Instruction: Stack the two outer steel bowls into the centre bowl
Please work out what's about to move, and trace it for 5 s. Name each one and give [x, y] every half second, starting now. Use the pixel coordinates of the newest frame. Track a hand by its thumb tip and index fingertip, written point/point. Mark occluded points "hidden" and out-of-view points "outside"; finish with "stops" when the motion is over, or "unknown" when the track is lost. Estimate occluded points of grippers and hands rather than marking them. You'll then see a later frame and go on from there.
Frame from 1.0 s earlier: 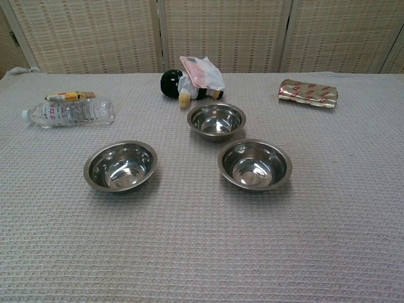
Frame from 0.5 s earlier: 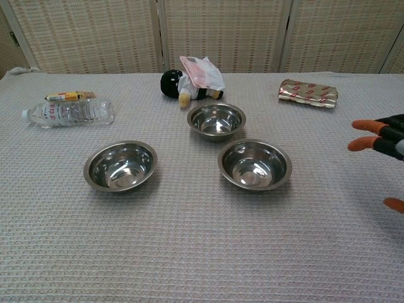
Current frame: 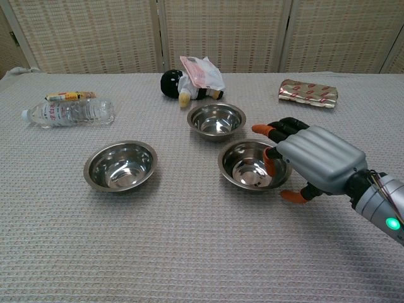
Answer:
steel bowl: [254, 165] [257, 134] [235, 93] [224, 102] [218, 118] [217, 121] stops
steel bowl: [121, 167] [121, 167] [121, 167] [121, 167] [121, 167] [121, 167] [121, 167] [121, 167] [144, 163] [157, 108] [190, 107]
left robot hand: outside outside outside outside outside outside [29, 200]/[45, 155] [91, 202]/[106, 181] [121, 182]/[127, 176] [134, 124]/[137, 121] [172, 115]/[174, 111]
right robot hand: [282, 193]/[271, 175] [266, 166]/[273, 158] [243, 121]/[248, 114] [234, 126]/[231, 106] [235, 133]/[216, 83] [276, 130]/[253, 63] outside outside outside outside outside

